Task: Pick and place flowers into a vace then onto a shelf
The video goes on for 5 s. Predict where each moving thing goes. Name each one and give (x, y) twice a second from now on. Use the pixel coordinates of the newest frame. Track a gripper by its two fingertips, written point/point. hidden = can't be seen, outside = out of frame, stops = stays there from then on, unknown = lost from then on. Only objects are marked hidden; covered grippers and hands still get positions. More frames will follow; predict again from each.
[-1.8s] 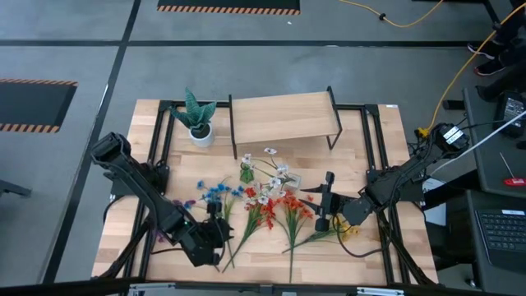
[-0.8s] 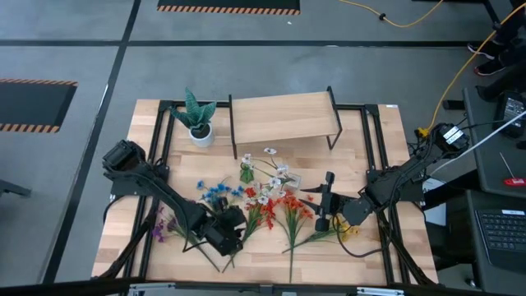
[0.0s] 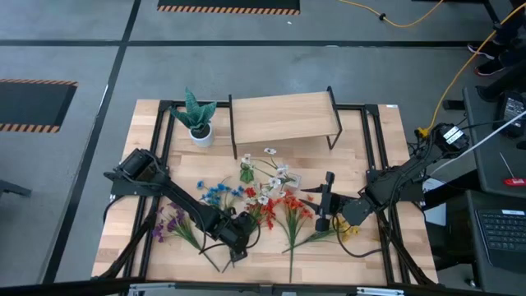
red flower bunch: (253, 220) (254, 213) (257, 216) (254, 210) (252, 212) (255, 217) (261, 223) (260, 235) (257, 247) (257, 260) (274, 251)
blue flower bunch: (224, 212) (224, 212) (221, 212) (219, 209) (213, 207) (210, 203) (211, 199) (211, 199) (212, 200) (213, 202) (215, 205)
robot's left gripper: (243, 233)/(245, 241) (237, 228)/(239, 233) (238, 228)/(239, 228) (233, 221)/(233, 221) (225, 225)/(225, 225) (230, 226)/(230, 226) (237, 222)/(237, 222) (237, 233)/(237, 233) (227, 245)/(227, 245) (226, 261)/(226, 262) (250, 245)/(250, 245)

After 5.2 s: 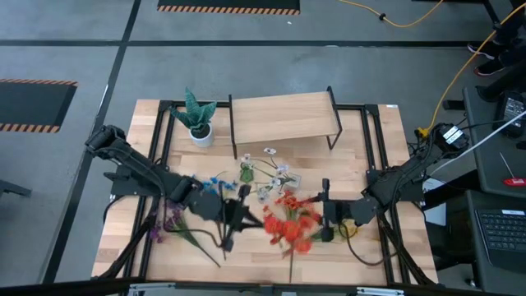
red flower bunch: (288, 227) (288, 214) (293, 209) (294, 208) (295, 215) (301, 207) (312, 190) (315, 169) (311, 155) (302, 153) (296, 151)
robot's left gripper: (265, 225)/(265, 225) (277, 211)/(277, 211) (284, 208)/(283, 208) (284, 206)/(284, 206) (282, 211)/(281, 215) (259, 211)/(257, 222) (239, 209)/(239, 210) (227, 197)/(227, 197) stops
robot's right gripper: (298, 212)/(298, 203) (299, 217)/(298, 207) (281, 213)/(281, 202) (275, 216)/(275, 207) (276, 213)/(276, 213) (280, 208)/(280, 207) (296, 192)/(296, 192) (301, 180)/(301, 180) (298, 168)/(298, 168) (293, 172)/(293, 171) (291, 168)/(291, 168)

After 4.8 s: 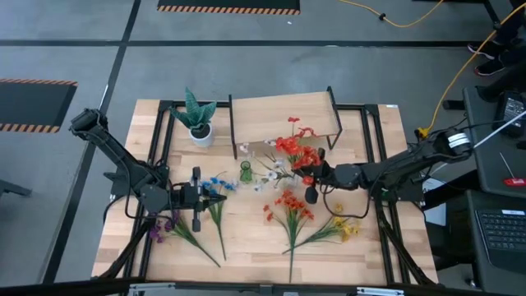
robot's right gripper: (292, 169)/(292, 169) (290, 169)/(291, 166) (291, 172)/(292, 169) (295, 171)/(296, 168) (296, 174)/(297, 171) (304, 181)/(305, 177) (306, 204)/(306, 203) (312, 221)/(312, 221) (314, 236)/(316, 229) (314, 246)/(315, 234) (313, 243)/(315, 231)

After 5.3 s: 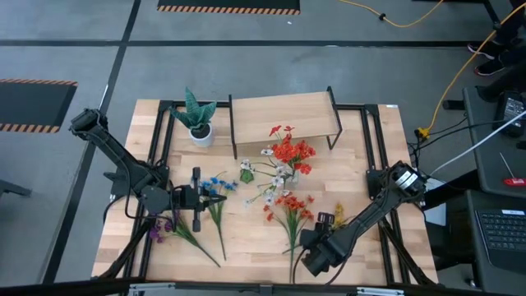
yellow flower bunch: (329, 230) (328, 236) (326, 242) (322, 248) (315, 234) (312, 224) (311, 219) (310, 218) (309, 215) (307, 212) (307, 211)
robot's left gripper: (227, 198)/(227, 198) (227, 198)/(227, 198) (227, 198)/(227, 198) (227, 198)/(227, 198) (227, 203)/(227, 205) (242, 222)/(242, 223) (266, 222)/(265, 228) (270, 230)/(269, 238) (270, 222)/(269, 230) stops
robot's right gripper: (315, 244)/(317, 232) (316, 241)/(318, 235) (318, 244)/(318, 243) (312, 254)/(312, 254) (306, 236)/(306, 236) (304, 225)/(304, 225) (302, 222)/(302, 222) (300, 218)/(300, 218) (299, 216)/(299, 216) (296, 211)/(296, 211) (296, 211)/(296, 211)

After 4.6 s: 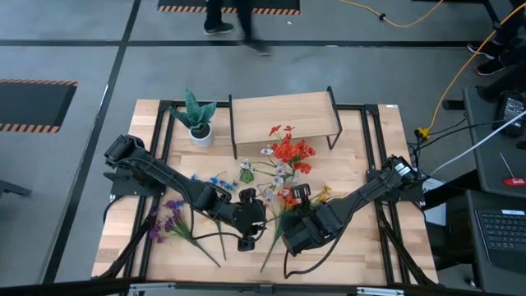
yellow flower bunch: (307, 211) (307, 211) (307, 211) (310, 212) (312, 211) (315, 214) (320, 212) (325, 206) (337, 215) (336, 227) (330, 223)
robot's left gripper: (266, 220)/(266, 228) (268, 219)/(268, 227) (266, 220)/(266, 227) (265, 217)/(265, 217) (265, 215)/(265, 216) (266, 216)/(266, 216) (271, 207)/(271, 208) (276, 203)/(276, 203) (281, 197)/(281, 198) (280, 209)/(280, 209) (280, 209)/(280, 209)
robot's right gripper: (296, 211)/(296, 211) (296, 211)/(296, 211) (296, 211)/(296, 211) (296, 211)/(296, 211) (290, 220)/(289, 214) (293, 218)/(292, 208) (313, 245)/(313, 241) (318, 257)/(318, 257) (313, 255)/(313, 255) (309, 235)/(309, 235) (296, 221)/(297, 217)

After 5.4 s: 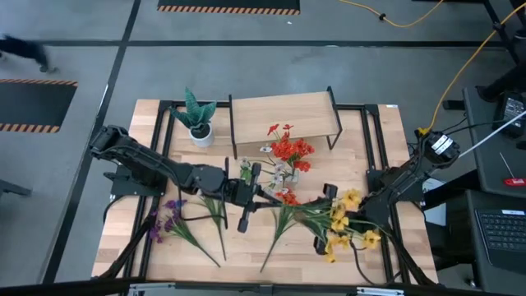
yellow flower bunch: (330, 220) (330, 217) (331, 216) (332, 216) (327, 212) (327, 208) (332, 210) (333, 189) (315, 180) (310, 177) (304, 172)
robot's left gripper: (282, 204)/(282, 205) (283, 204)/(283, 204) (283, 199)/(283, 199) (284, 197)/(284, 198) (283, 199)/(283, 202) (276, 198)/(275, 207) (255, 199)/(254, 201) (233, 186)/(233, 186) stops
robot's right gripper: (295, 218)/(297, 206) (290, 214)/(291, 198) (293, 217)/(293, 201) (292, 216)/(292, 202) (292, 210)/(292, 209) (292, 203)/(292, 203) (301, 202)/(301, 201) (308, 188)/(308, 188) (298, 180)/(299, 179) (297, 175)/(297, 175) (295, 172)/(295, 172)

